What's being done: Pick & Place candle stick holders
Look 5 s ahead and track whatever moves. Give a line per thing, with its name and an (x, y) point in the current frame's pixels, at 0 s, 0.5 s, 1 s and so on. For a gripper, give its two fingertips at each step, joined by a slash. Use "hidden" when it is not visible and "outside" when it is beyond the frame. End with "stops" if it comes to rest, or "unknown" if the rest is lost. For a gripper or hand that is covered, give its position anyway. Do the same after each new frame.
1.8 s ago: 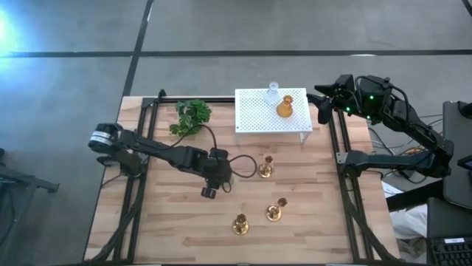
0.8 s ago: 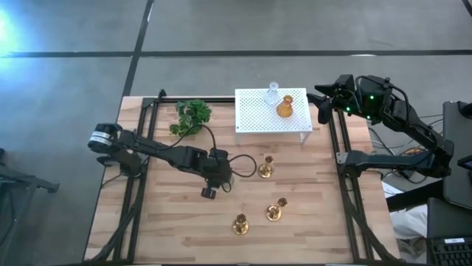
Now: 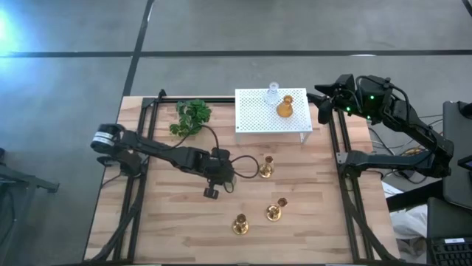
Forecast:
green glass vase: (228, 179) hidden hidden hidden hidden (254, 123) (251, 123) (247, 124) (247, 123) (248, 123) (257, 114)
robot's left gripper: (226, 179)/(226, 180) (226, 178)/(226, 179) (227, 178)/(226, 178) (231, 169)/(231, 170) (239, 134)/(239, 134) (245, 115)/(245, 116) (244, 115)/(244, 116) (244, 116)/(244, 116) (246, 114)/(246, 115) (246, 115)/(246, 115) (240, 102)/(242, 110)
robot's right gripper: (306, 94)/(313, 87) (306, 94)/(313, 87) (306, 95)/(313, 88) (306, 96)/(312, 89) (296, 112)/(298, 104) (269, 126)/(270, 116) (249, 128)/(250, 117) (243, 121)/(247, 111) (240, 123)/(243, 113) (241, 120)/(242, 115) (250, 109)/(253, 103)

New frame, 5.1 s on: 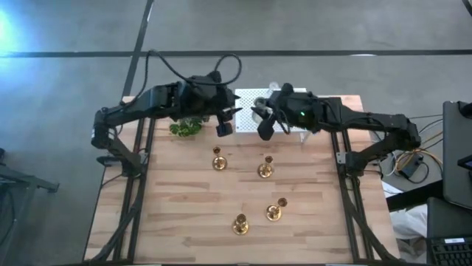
robot's left gripper: (239, 98)/(241, 107) (229, 88)/(233, 98) (218, 86)/(223, 97) (218, 86)/(223, 96) (218, 86)/(223, 96) (218, 86)/(223, 96) (218, 86)/(223, 97) (217, 84)/(223, 94) stops
robot's right gripper: (252, 107)/(256, 102) (261, 111)/(265, 107) (254, 102)/(258, 99) (256, 103)/(261, 100) (256, 104)/(260, 101) (253, 107)/(257, 103) (255, 107)/(260, 104) (259, 107)/(264, 106) (250, 103)/(255, 102) (257, 99)/(262, 100) (258, 103)/(264, 103)

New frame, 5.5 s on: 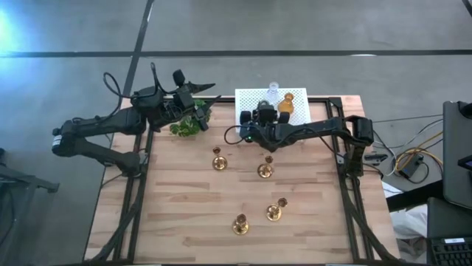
robot's left gripper: (215, 84)/(220, 95) (215, 84)/(221, 95) (215, 84)/(221, 95) (215, 84)/(221, 95) (215, 86)/(221, 96) (215, 85)/(220, 96) (214, 85)/(219, 95) (210, 80)/(217, 90) (207, 77)/(214, 86) stops
robot's right gripper: (260, 102)/(265, 102) (261, 101)/(266, 101) (258, 102)/(269, 102) (257, 100)/(269, 100) (260, 93)/(273, 92) (270, 83)/(282, 82) (295, 97)/(305, 92) (304, 115)/(311, 110) (299, 119)/(308, 115) (292, 115)/(304, 111) (283, 110)/(292, 105)

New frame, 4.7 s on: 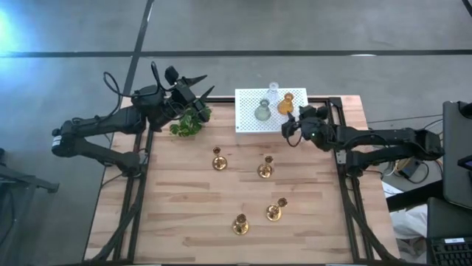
robot's right gripper: (287, 112)/(297, 107) (282, 107)/(292, 103) (282, 103)/(291, 98) (281, 103)/(288, 99) (283, 102)/(286, 100) (282, 104)/(285, 102) (282, 98)/(289, 91) (285, 80)/(292, 75) (292, 78)/(295, 75) (293, 86)/(294, 85) (293, 102)/(293, 102)

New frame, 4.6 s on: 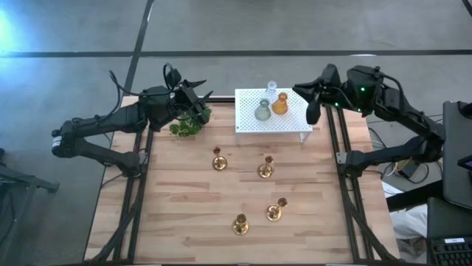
tall brass candlestick holder: (276, 210) (276, 210) (276, 210) (276, 210) (276, 210) (276, 210) (276, 210) (278, 205) (283, 198) (287, 191) (300, 154)
robot's right gripper: (293, 88)/(293, 87) (294, 107)/(294, 107) (304, 128)/(304, 128) (311, 160)/(311, 160) (305, 181)/(305, 181) (295, 208)/(295, 208) (284, 205)/(284, 200) (281, 211)/(281, 201) (273, 214)/(273, 207) (277, 197)/(277, 197) (300, 147)/(300, 147)

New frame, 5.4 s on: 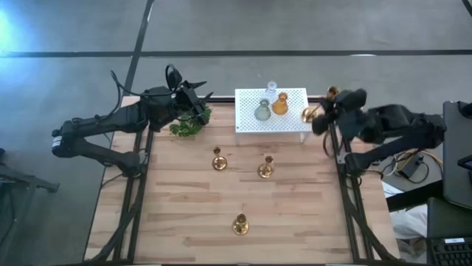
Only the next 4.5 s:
tall brass candlestick holder: (319, 106) (319, 81) (307, 75) (304, 72) (303, 76) (302, 78) stops
robot's right gripper: (319, 99)/(319, 99) (318, 73)/(318, 73) (305, 63)/(305, 63) (299, 62)/(300, 62) (305, 69)/(305, 69) (300, 70)/(300, 70) (298, 70)/(298, 70) (298, 71)/(299, 71) (298, 75)/(300, 74) (302, 74)/(308, 71)

